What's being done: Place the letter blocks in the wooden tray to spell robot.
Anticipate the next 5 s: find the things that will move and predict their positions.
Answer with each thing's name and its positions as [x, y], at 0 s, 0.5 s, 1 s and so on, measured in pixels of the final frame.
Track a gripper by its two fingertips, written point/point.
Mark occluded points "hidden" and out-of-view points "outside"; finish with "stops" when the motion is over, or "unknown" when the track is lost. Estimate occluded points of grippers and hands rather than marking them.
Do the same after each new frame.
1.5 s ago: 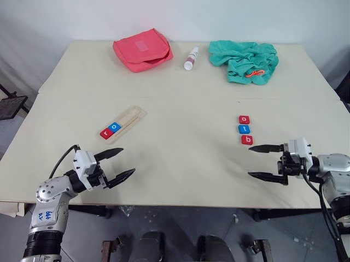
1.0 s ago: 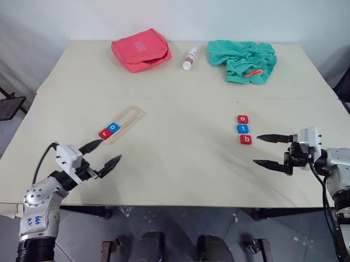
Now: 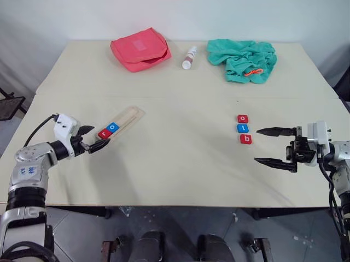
wooden tray: [121, 125] [131, 127] [140, 130] [156, 135] [185, 150] [197, 157] stops
red letter r block: [104, 134] [113, 135] [122, 136] [137, 140] [165, 150] [176, 155] stops
blue letter o block: [113, 128] [122, 129] [132, 131] [149, 136] [178, 148] [189, 154] stops
left gripper: [95, 127]/[110, 139] [107, 128]/[120, 141] [119, 130]/[129, 144] [138, 133]/[145, 149] [168, 142]/[171, 160] [179, 146]/[181, 167] [175, 140]/[178, 163] [155, 133]/[159, 160] [147, 146]/[149, 173] stops
right gripper: [256, 132]/[254, 158] [256, 133]/[254, 161] [256, 135]/[253, 163] [256, 136]/[253, 165] [261, 142]/[258, 170] [266, 146]/[262, 174] [268, 144]/[260, 169] [271, 138]/[252, 151] [267, 146]/[245, 154] [268, 149]/[246, 156] [265, 144]/[242, 150]

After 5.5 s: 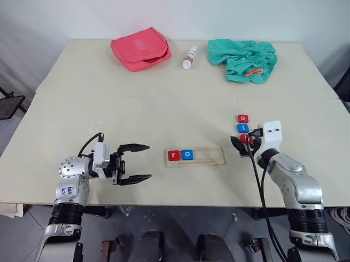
red letter b block: [246, 139] [244, 139] [244, 140] [244, 154] [243, 155] [243, 156] [243, 156] [241, 153] [237, 147] [222, 144] [199, 148]
left gripper: [150, 147]/[152, 175] [149, 148]/[152, 176] [144, 150]/[145, 178] [137, 147]/[140, 173] [139, 145]/[143, 171] [141, 150]/[144, 177] [141, 157]/[144, 186] [141, 156]/[145, 185] [141, 150]/[145, 179] [142, 148]/[145, 176] [143, 148]/[146, 176]
right gripper: [253, 134]/[231, 136] [252, 139]/[231, 139] [251, 140]/[238, 141] [252, 153]/[238, 158] [253, 150]/[235, 163] [249, 143]/[243, 165] [242, 147]/[243, 166] [239, 147]/[239, 160] [236, 142]/[236, 154] [222, 139]/[221, 150] [199, 142]/[198, 154]

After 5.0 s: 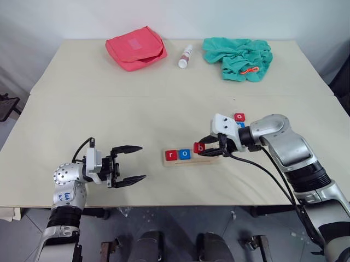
red letter b block: [199, 148] [196, 151] [196, 154] [197, 154] [195, 154] [193, 154] stops
right gripper: [199, 142]/[198, 154] [195, 145]/[195, 157] [199, 143]/[199, 159] [206, 143]/[205, 156] [204, 151]/[204, 153] [199, 151]/[199, 153] [223, 141]/[216, 147] [262, 133]/[244, 144] [269, 132]/[247, 142] [262, 123]/[241, 133] [255, 117]/[235, 126]

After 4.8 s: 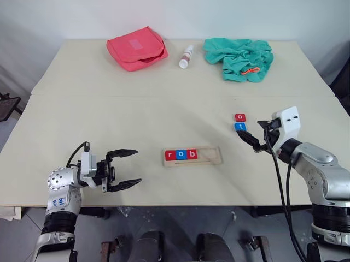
red letter o block: [240, 117] [240, 117] [236, 116] [235, 116] [247, 113] [255, 119] [247, 148] [237, 154] [237, 154] [239, 154] [238, 144]
left gripper: [138, 151]/[142, 180] [141, 147]/[144, 176] [140, 154]/[144, 182] [141, 153]/[147, 181] [142, 152]/[148, 180] [144, 152]/[148, 180] [144, 152]/[148, 179] [144, 152]/[148, 179] [145, 153]/[149, 181] [144, 156]/[148, 185] [143, 157]/[147, 186]
right gripper: [257, 121]/[237, 131] [252, 112]/[232, 117] [247, 112]/[230, 116] [242, 113]/[225, 116] [253, 111]/[235, 113] [261, 117]/[243, 119] [253, 144]/[235, 146] [247, 138]/[227, 145] [247, 141]/[233, 155] [243, 145]/[232, 161] [238, 137]/[232, 147]

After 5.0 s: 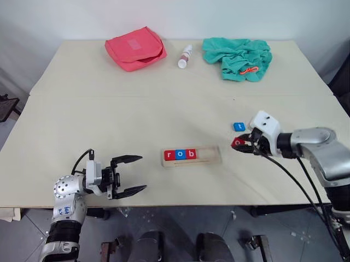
red letter o block: [238, 144] [216, 149] [204, 152] [203, 153] [203, 153] [202, 153] [200, 153] stops
blue letter t block: [240, 127] [240, 127] [240, 127] [240, 127] [240, 127] [240, 127] [240, 127] [239, 127] [239, 127] [238, 126] [236, 136]
left gripper: [143, 157]/[147, 186] [142, 156]/[146, 184] [140, 155]/[146, 183] [140, 154]/[146, 182] [141, 152]/[146, 180] [141, 154]/[146, 182] [140, 155]/[145, 183] [140, 149]/[145, 176] [140, 149]/[144, 175] [140, 152]/[144, 180] [137, 153]/[141, 180]
right gripper: [238, 137]/[232, 147] [213, 142]/[211, 154] [200, 144]/[201, 157] [198, 141]/[198, 160] [203, 145]/[203, 158] [208, 152]/[208, 154] [214, 149]/[211, 152] [250, 136]/[235, 145] [258, 127]/[239, 135] [248, 123]/[232, 127] [243, 135]/[230, 137]

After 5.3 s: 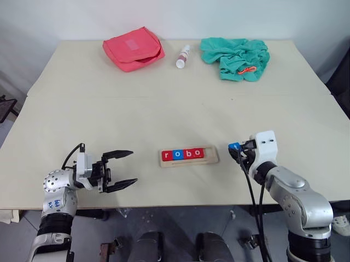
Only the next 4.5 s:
blue letter t block: [235, 147] [234, 151] [234, 154] [233, 156] [232, 154] [227, 151] [215, 149] [211, 152] stops
left gripper: [133, 152]/[138, 179] [132, 150]/[137, 177] [131, 149]/[136, 176] [131, 150]/[135, 178] [131, 153]/[135, 182] [131, 155]/[136, 184] [132, 153]/[137, 181] [133, 152]/[138, 181] [130, 150]/[137, 177] [111, 142]/[124, 165]
right gripper: [242, 146]/[229, 148] [240, 146]/[230, 155] [237, 146]/[231, 163] [235, 144]/[234, 167] [232, 146]/[232, 162] [226, 145]/[227, 157] [214, 142]/[216, 156] [210, 142]/[212, 160] [219, 138]/[221, 161] [255, 144]/[253, 168]

